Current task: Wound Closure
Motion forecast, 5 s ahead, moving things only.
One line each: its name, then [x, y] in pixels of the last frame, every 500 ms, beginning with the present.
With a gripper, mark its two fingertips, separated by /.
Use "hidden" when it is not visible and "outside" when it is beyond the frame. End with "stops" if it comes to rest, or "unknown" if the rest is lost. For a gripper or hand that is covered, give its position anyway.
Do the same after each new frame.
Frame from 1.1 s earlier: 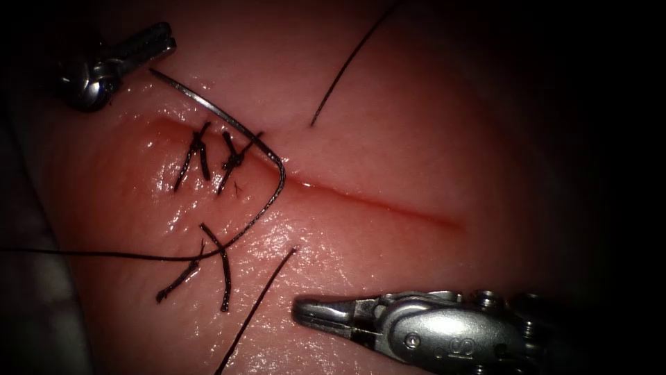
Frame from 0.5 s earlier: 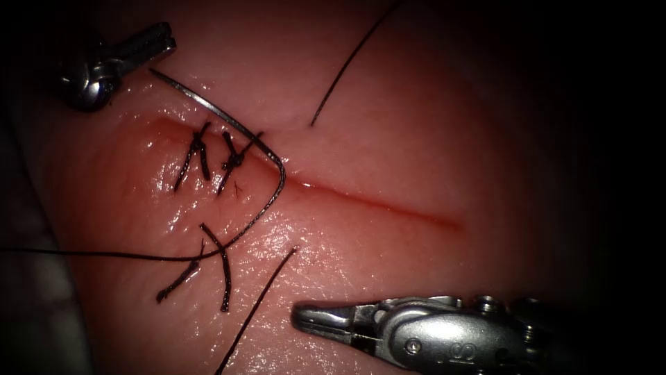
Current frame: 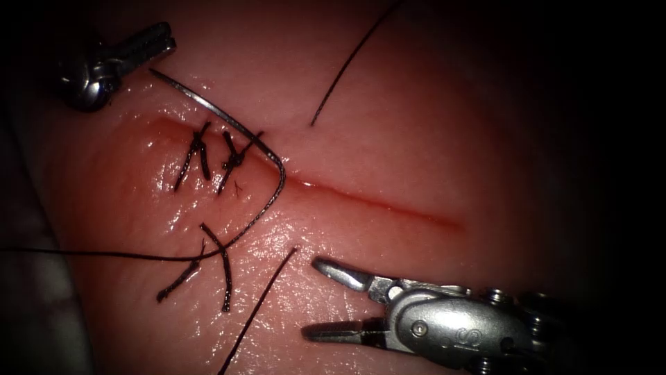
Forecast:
black suture thread: [277, 274] [278, 274] [280, 275] [287, 278] [289, 280] [287, 280] [284, 279] [289, 275] stops
right gripper: [314, 262]/[304, 332] [294, 245]/[285, 311] [276, 242]/[268, 300] [265, 300]/[261, 329] [258, 334]/[257, 347] outside outside outside outside [344, 264]/[339, 336] [303, 226]/[299, 297]

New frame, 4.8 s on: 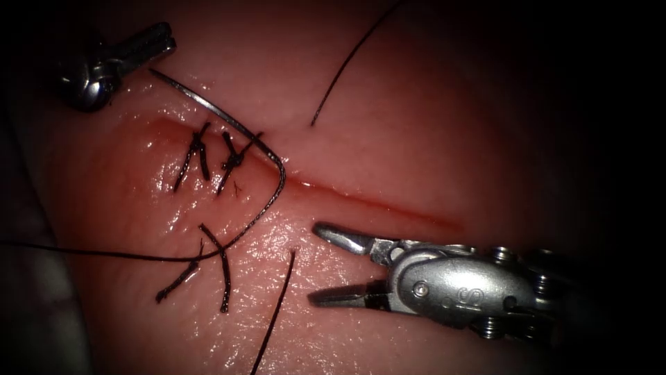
right gripper: [314, 227]/[310, 299] [285, 224]/[283, 295] [278, 267]/[277, 279] [253, 353]/[252, 366] outside outside outside outside outside [343, 289]/[336, 352] [350, 245]/[340, 317]

